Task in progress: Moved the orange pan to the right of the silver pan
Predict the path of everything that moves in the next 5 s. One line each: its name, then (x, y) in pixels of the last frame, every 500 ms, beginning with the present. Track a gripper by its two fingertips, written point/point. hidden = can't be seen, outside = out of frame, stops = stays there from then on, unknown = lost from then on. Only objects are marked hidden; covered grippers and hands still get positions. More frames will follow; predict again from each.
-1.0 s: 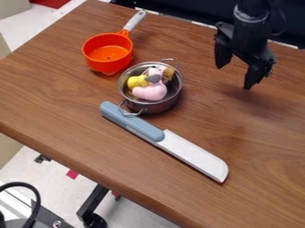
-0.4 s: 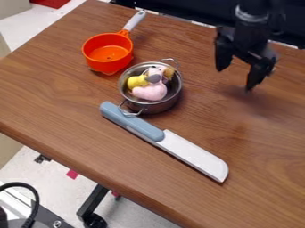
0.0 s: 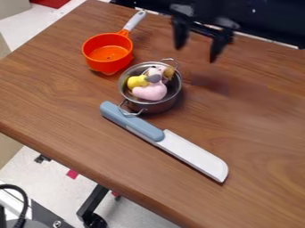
orange pan with grey handle: (111, 49) (111, 49) (111, 49) (111, 49) (111, 49) (111, 49) (111, 34) (110, 14) (137, 3) (192, 33) (262, 80)
black robot gripper: (179, 49)/(213, 62) (137, 22)/(172, 29) (113, 22)/(148, 26) (115, 38)/(148, 40) (120, 46)/(149, 48) (125, 53)/(146, 57) outside outside outside (222, 49)/(229, 52) (280, 97)/(289, 103)

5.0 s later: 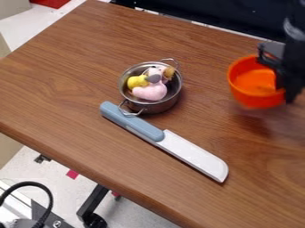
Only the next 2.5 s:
orange pan with grey handle: (262, 80) (267, 105) (263, 111) (255, 110) stops
black robot gripper: (280, 97)/(289, 103) (277, 128)/(285, 135) (267, 135)/(274, 142) (252, 130)/(260, 141) (234, 111)/(249, 127) (217, 89)/(238, 110)

